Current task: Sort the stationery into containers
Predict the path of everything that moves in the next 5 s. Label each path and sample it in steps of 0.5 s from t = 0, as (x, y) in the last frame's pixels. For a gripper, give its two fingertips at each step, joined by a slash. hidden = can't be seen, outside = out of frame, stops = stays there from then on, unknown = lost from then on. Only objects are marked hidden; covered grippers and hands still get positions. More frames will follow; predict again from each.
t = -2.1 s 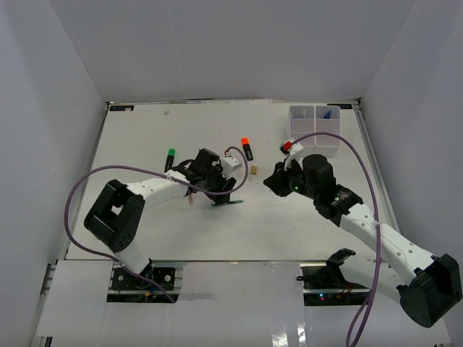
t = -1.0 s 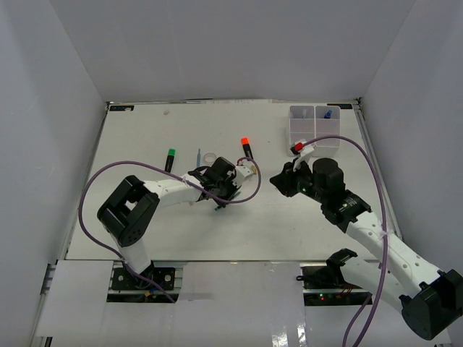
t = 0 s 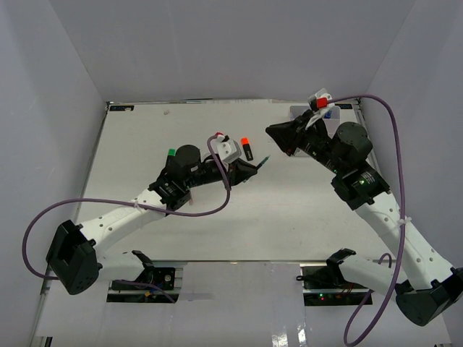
thin green pen: (257, 168) (255, 168) (254, 168) (254, 167) (254, 167) (254, 168) (254, 168) (255, 168) (254, 164) (254, 158) (253, 150)
translucent pen cap: hidden hidden hidden hidden (265, 148) (264, 150) (263, 152) (262, 155) (261, 151) (259, 140) (257, 131)
robot's left gripper: (257, 170)/(257, 171) (255, 170)/(256, 171) (254, 167)/(255, 169) (254, 167)/(255, 169) (254, 168)/(255, 169) (255, 168)/(255, 169) (255, 168)/(255, 169) (255, 169)/(256, 170) (256, 166)/(256, 167) (254, 160)/(255, 161) (252, 151)/(253, 152)
robot's right gripper: (267, 128)/(269, 126) (262, 127)/(264, 126) (258, 136)/(259, 134) (256, 139)/(258, 137) (260, 135)/(262, 133) (257, 141)/(258, 140) (256, 142)/(257, 141) (254, 145)/(255, 144) (251, 152)/(261, 141) (266, 146)/(282, 126) (256, 171)/(268, 153)

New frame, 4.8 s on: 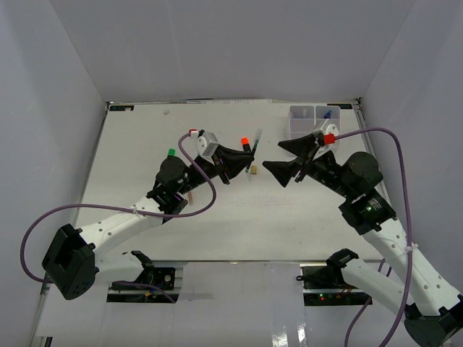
translucent pen cap: (258, 135) (256, 129) (257, 128) (258, 131) (256, 131) (259, 129) (254, 132) (249, 136) (247, 136) stops
robot's left gripper: (253, 155)/(254, 156) (253, 148)/(253, 149) (255, 148)/(256, 149) (257, 152)/(258, 153) (256, 151)/(257, 153) (249, 149)/(255, 161) (236, 120)/(247, 139) (244, 110)/(248, 132) (248, 119)/(246, 141) (251, 121)/(250, 134) (251, 123)/(251, 131)
robot's right gripper: (263, 161)/(278, 142) (252, 168)/(262, 150) (247, 165)/(256, 148) (243, 160)/(250, 144) (243, 157)/(243, 155) (244, 156)/(245, 154) (244, 161)/(245, 159) (240, 162)/(240, 160) (237, 161)/(237, 159) stops

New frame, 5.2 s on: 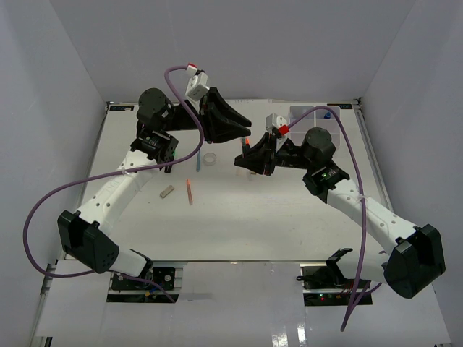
translucent pen cap: (243, 135) (243, 136) (243, 137) (242, 138) (242, 139) (242, 138) (242, 138) (245, 136) (248, 132) (251, 130) (252, 130)
robot's left gripper: (252, 124)/(251, 131) (254, 129)/(253, 131) (252, 133)/(252, 135) (251, 134)/(251, 137) (251, 134)/(251, 137) (251, 134)/(251, 136) (252, 132)/(252, 135) (251, 137)/(252, 154) (250, 144)/(251, 157) (255, 148)/(256, 155) (256, 146)/(257, 156)

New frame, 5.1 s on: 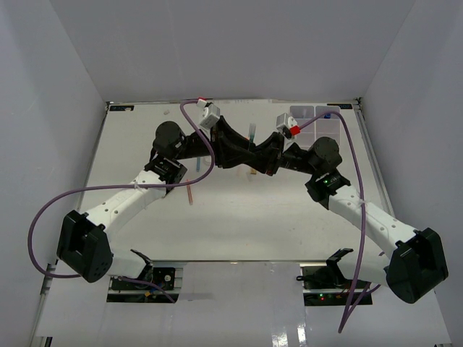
thin green pen: (251, 148) (250, 150) (249, 153) (249, 154) (248, 155) (244, 161) (241, 169) (241, 172) (241, 171) (257, 154) (281, 128)
translucent pen cap: (252, 130) (251, 133) (250, 135) (250, 137) (249, 137) (247, 145) (245, 155) (245, 158) hidden hidden hidden
robot's left gripper: (256, 146)/(257, 156) (256, 145)/(257, 155) (252, 139)/(253, 152) (255, 143)/(255, 147) (256, 147)/(257, 149) (253, 152)/(253, 154) (249, 164)/(250, 166) (249, 165)/(249, 167) (249, 164)/(249, 166) (244, 158)/(250, 175) (212, 151)/(232, 159)
robot's right gripper: (237, 157)/(237, 155) (237, 157)/(238, 155) (237, 163)/(237, 161) (237, 163)/(237, 161) (237, 164)/(237, 161) (244, 173)/(252, 154) (247, 148)/(254, 133) (241, 151)/(246, 141) (239, 153)/(239, 151) (242, 148)/(243, 146) (282, 112)/(284, 111)

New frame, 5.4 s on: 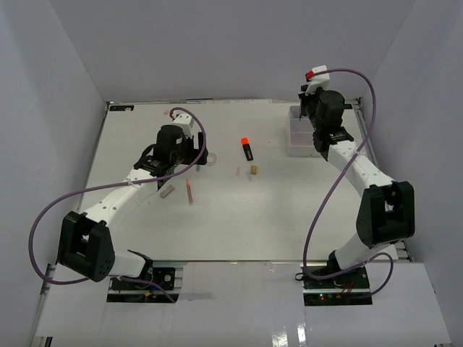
black highlighter with green cap: hidden hidden hidden (170, 160) (170, 160) (169, 160) (174, 160) (206, 144) hidden (223, 161) (251, 148)
robot's left gripper: (186, 150)/(207, 152) (183, 150)/(205, 152) (183, 150)/(205, 151) (172, 149)/(194, 147) (157, 159)/(175, 154) (162, 166)/(174, 164) (171, 165)/(176, 165) (212, 154)/(217, 158) (222, 163)/(226, 168) (222, 161)/(225, 165) (215, 154)/(229, 170)
robot's right gripper: (301, 93)/(304, 92) (303, 89)/(305, 89) (292, 102)/(303, 99) (296, 108)/(320, 105) (296, 144)/(318, 141) (294, 150)/(315, 147) (292, 153)/(313, 149) (256, 149)/(274, 141) (225, 150)/(243, 145) (227, 150)/(234, 148) (237, 146)/(240, 146)

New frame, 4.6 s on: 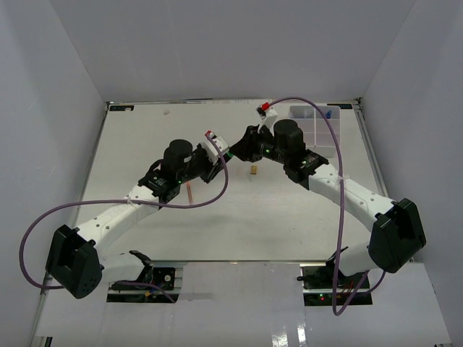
black highlighter with green cap: (223, 161) (256, 145) (305, 133) (336, 125) (332, 126) (332, 128) (333, 128) (333, 128) (333, 128) hidden hidden
black highlighter with orange cap: hidden (247, 149) (247, 149) (247, 149) (247, 149) (247, 149) (247, 149) (247, 149) (248, 149) (252, 152) (257, 154)
robot's left gripper: (221, 161)/(225, 165) (212, 152)/(229, 168) (196, 151)/(216, 156) (193, 152)/(214, 155) (193, 155)/(214, 157) (202, 157)/(223, 157) (228, 151)/(249, 151) (237, 153)/(253, 154) (243, 152)/(248, 153) (246, 147)/(251, 150) (254, 155)/(257, 160)
robot's right gripper: (229, 149)/(233, 148) (252, 140)/(255, 139) (339, 119)/(343, 120) (344, 114)/(347, 115) (335, 118)/(344, 121) (329, 114)/(352, 122) (305, 154)/(326, 159) (301, 158)/(321, 162) (299, 158)/(319, 161) (285, 141)/(302, 140) (262, 146)/(275, 143)

